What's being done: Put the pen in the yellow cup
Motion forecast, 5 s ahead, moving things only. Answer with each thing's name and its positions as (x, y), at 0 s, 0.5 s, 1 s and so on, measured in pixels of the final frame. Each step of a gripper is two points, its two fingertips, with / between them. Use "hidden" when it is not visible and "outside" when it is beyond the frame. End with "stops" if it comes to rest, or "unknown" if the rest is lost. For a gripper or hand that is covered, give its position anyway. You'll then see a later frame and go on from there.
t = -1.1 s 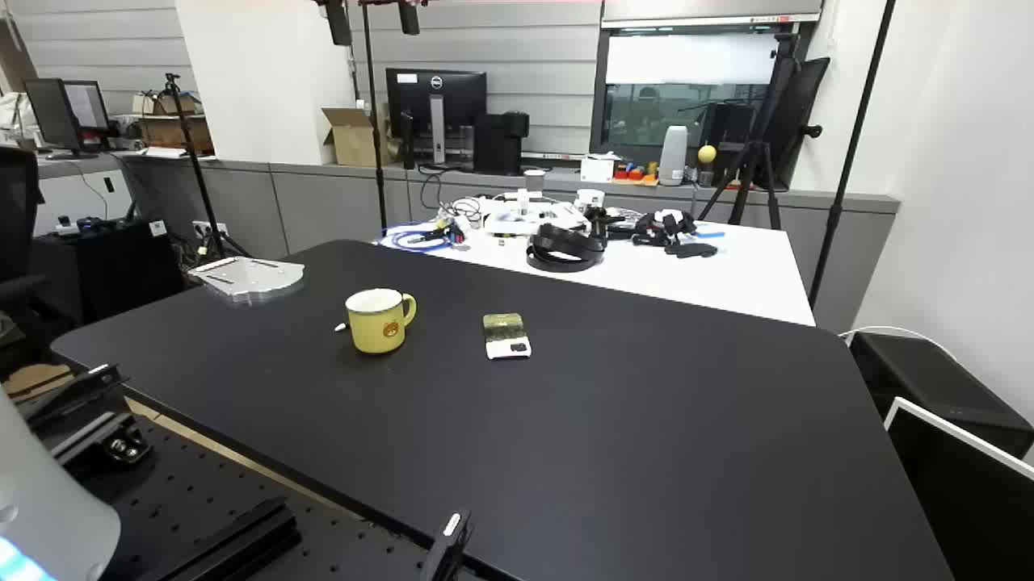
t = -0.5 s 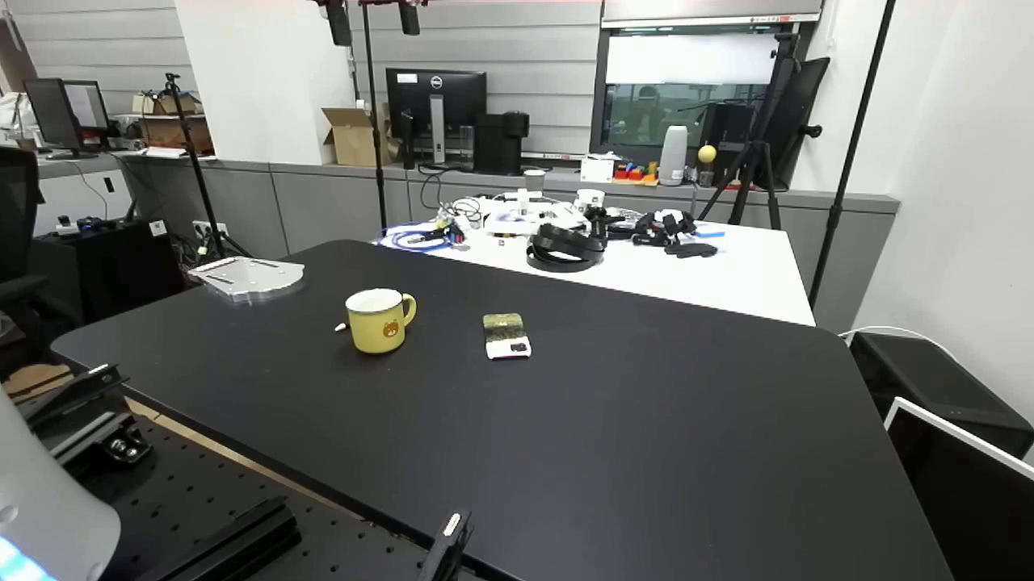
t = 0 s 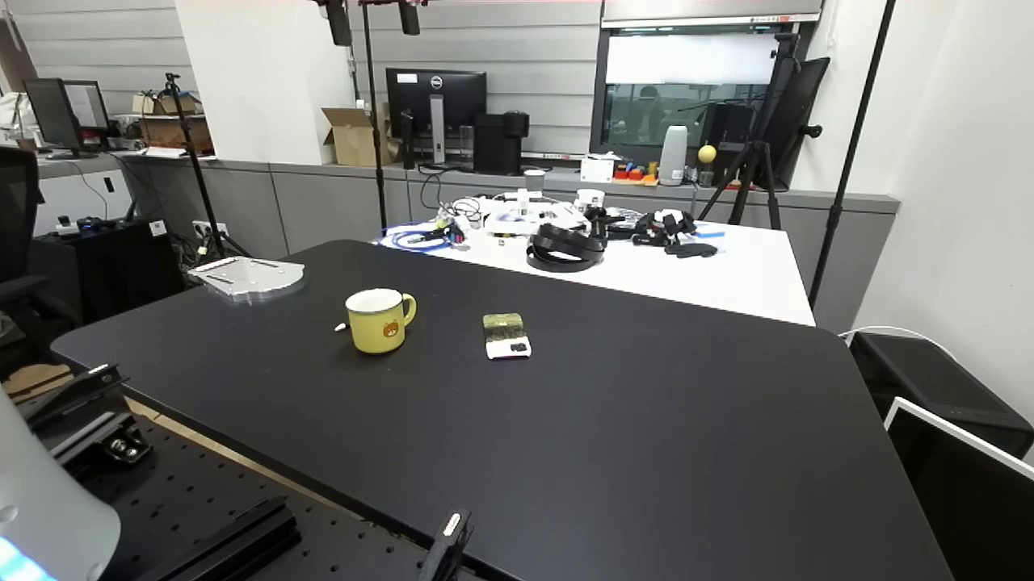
gripper: (411, 33)/(348, 44) (416, 38)/(355, 49) (411, 67)/(359, 75) (391, 115)/(350, 117) (367, 172)/(332, 163) (368, 227)/(333, 216) (376, 267)/(340, 258) (376, 288)/(340, 280) (380, 303)/(345, 295) (383, 309)/(348, 302) (384, 317)/(352, 312)

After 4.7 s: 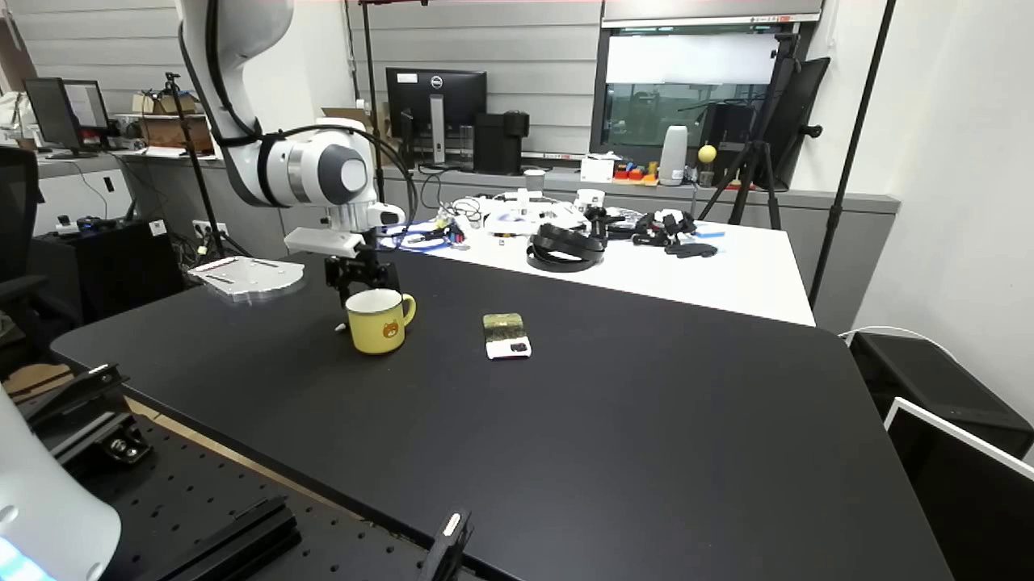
black and white pen: (370, 316) (370, 316) hidden (385, 305) (391, 287) (398, 252) (385, 228) (365, 232) (345, 244) (338, 257) (342, 278)
gripper: (384, 312)/(349, 306) (381, 320)/(358, 316) (377, 320)/(372, 319) (388, 312)/(384, 311) (396, 288)/(391, 287) (401, 253)/(397, 253) (390, 227)/(386, 227) (365, 228)/(360, 228) (347, 247)/(343, 246) (340, 261)/(336, 260) (342, 281)/(338, 279)

